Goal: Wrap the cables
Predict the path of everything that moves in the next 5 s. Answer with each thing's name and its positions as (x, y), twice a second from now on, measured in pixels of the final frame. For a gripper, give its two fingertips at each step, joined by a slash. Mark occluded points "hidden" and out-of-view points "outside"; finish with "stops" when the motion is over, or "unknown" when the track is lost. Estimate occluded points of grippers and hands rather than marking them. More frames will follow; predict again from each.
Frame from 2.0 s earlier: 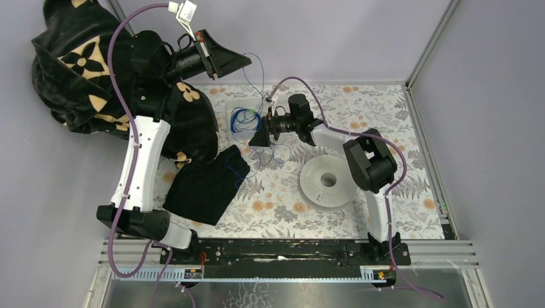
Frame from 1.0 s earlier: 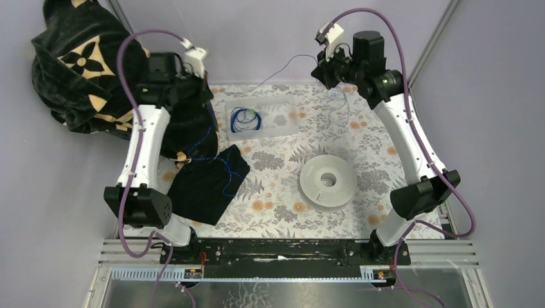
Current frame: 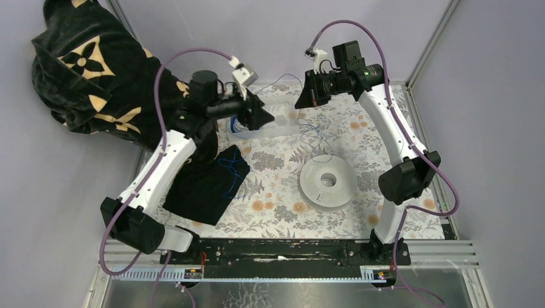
thin blue cable: (274, 132) (271, 143) (274, 140) (273, 141) (272, 143) (272, 143) (273, 128) (272, 114) (266, 111) (251, 113) (234, 115)
robot's left gripper: (265, 104)/(274, 116) (283, 112)/(291, 123) (295, 121)/(295, 121) (292, 114)/(292, 114) (292, 115)/(292, 115) (292, 115)/(292, 115) (273, 103)/(273, 103) (263, 93)/(263, 93) (256, 86)/(256, 86) (218, 64)/(218, 64) (194, 50)/(194, 50)
robot's right gripper: (296, 107)/(296, 107) (285, 100)/(285, 100) (287, 97)/(288, 97) (304, 113)/(311, 114) (294, 120)/(297, 120) (290, 123)/(290, 123) (346, 95)/(346, 95) (369, 94)/(371, 94) (396, 112)/(399, 111) (413, 126)/(422, 124) (413, 132)/(422, 131)

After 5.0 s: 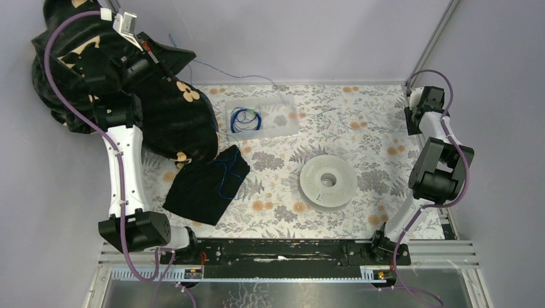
thin blue cable: (233, 115) (268, 126) (271, 139) (270, 142) (267, 147) (264, 150) (261, 153) (259, 157) stops
robot's left gripper: (193, 50)/(193, 50) (210, 75)/(210, 75) (249, 124)/(251, 125) (246, 106)/(261, 121) (308, 115)/(313, 132) (314, 129)/(314, 129) (311, 139)/(311, 139) (306, 156)/(306, 156) (292, 159)/(292, 159) (289, 160)/(289, 160) (288, 162)/(288, 162)
robot's right gripper: (413, 132)/(421, 131) (393, 120)/(393, 120) (349, 105)/(349, 105) (325, 110)/(325, 110) (306, 120)/(306, 120) (303, 128)/(308, 125) (301, 112)/(317, 110) (305, 98)/(324, 97) (297, 125)/(307, 125) stops

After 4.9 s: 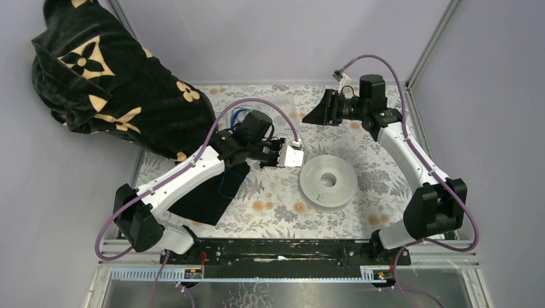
thin blue cable: (259, 157) (259, 157) (259, 157) (262, 152) (263, 149) (264, 146) (264, 146) (262, 151) (259, 153) (256, 154) (252, 155)
robot's left gripper: (288, 162)/(288, 162) (288, 164)/(288, 164) (288, 164)/(288, 164) (285, 149)/(285, 160) (300, 140)/(303, 151) (314, 142)/(315, 146) (314, 145)/(314, 145) (305, 139)/(305, 139) (278, 155)/(278, 155) (264, 144)/(264, 144) (266, 144)/(266, 144)
robot's right gripper: (302, 120)/(309, 120) (293, 134)/(298, 133) (293, 136)/(294, 136) (302, 116)/(302, 116) (300, 111)/(300, 111) (299, 108)/(299, 108) (299, 107)/(299, 107) (307, 108)/(312, 108) (318, 157)/(330, 144) (320, 203)/(326, 184) (320, 207)/(325, 186)

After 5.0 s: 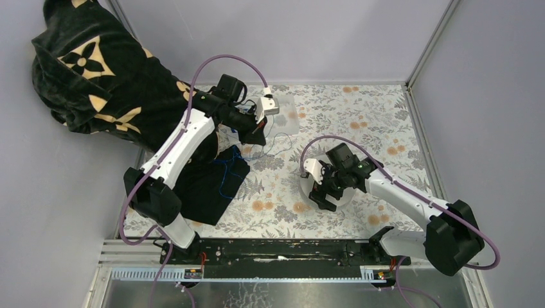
white plastic spool: (328, 180) (326, 180) (309, 167) (305, 172) (304, 174) (302, 174) (303, 172) (304, 170) (307, 169) (311, 170) (312, 170)
robot's left gripper: (266, 144)/(266, 144) (267, 143)/(267, 143) (263, 155)/(263, 155) (262, 161)/(262, 161) (266, 161)/(266, 161) (267, 163)/(267, 163) (270, 164)/(270, 164) (271, 164)/(271, 164) (272, 165)/(272, 165) stops
robot's right gripper: (320, 207)/(325, 186) (319, 206)/(324, 188) (306, 185)/(312, 168) (302, 181)/(306, 171) (301, 176)/(303, 173) (301, 171)/(301, 173) (301, 164)/(304, 169) (304, 160)/(309, 162) (309, 161)/(315, 159) (316, 157)/(322, 151) (322, 158)/(324, 155)

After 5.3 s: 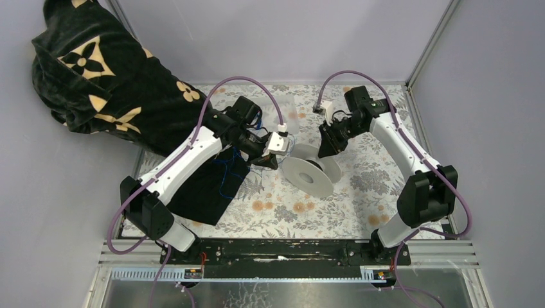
thin blue cable: (255, 163) (255, 163) (256, 163) (259, 165) (260, 165) (262, 160) stops
white plastic spool: (312, 170) (311, 171) (312, 174) (317, 174) (323, 177) (331, 181) (342, 187) (356, 195) (371, 203) (387, 212) (399, 217)
robot's left gripper: (278, 169)/(278, 169) (280, 171)/(280, 171) (281, 170)/(281, 170) (286, 171)/(286, 171) (289, 170)/(289, 170) (296, 151)/(296, 156) (301, 145)/(304, 155) (302, 149)/(304, 163) (309, 154)/(311, 166) (313, 161)/(313, 161) (305, 156)/(305, 156)
robot's right gripper: (319, 156)/(320, 154) (314, 160)/(319, 152) (309, 149)/(317, 140) (303, 140)/(308, 135) (301, 140)/(302, 139) (307, 133)/(307, 133) (311, 129)/(311, 129) (314, 128)/(314, 128) (316, 127)/(316, 127) (320, 125)/(320, 125) (337, 134)/(349, 133)

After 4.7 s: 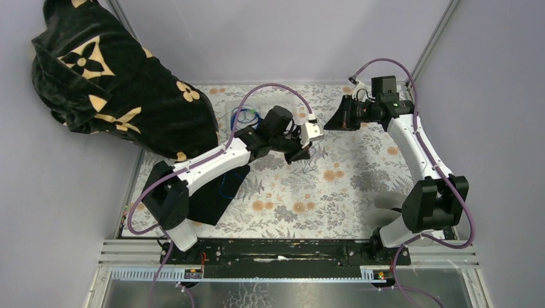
white plastic spool: (394, 216) (404, 218) (402, 218) (400, 216) (391, 210) (350, 178) (322, 173) stops
robot's left gripper: (310, 157)/(310, 157) (302, 157)/(302, 157) (299, 160)/(299, 160) (298, 160)/(298, 160) (297, 163)/(297, 163) (290, 171)/(290, 171) (289, 176)/(289, 176) (293, 183)/(293, 183) (297, 177)/(297, 177) stops
robot's right gripper: (325, 127)/(326, 127) (357, 141)/(374, 137) (385, 176)/(402, 164) (389, 198)/(399, 189) (390, 186)/(390, 186) (350, 156)/(350, 156) (323, 154)/(323, 154) (322, 155)/(322, 155) (322, 156)/(323, 155) (323, 160)/(327, 155) (334, 160)/(336, 158)

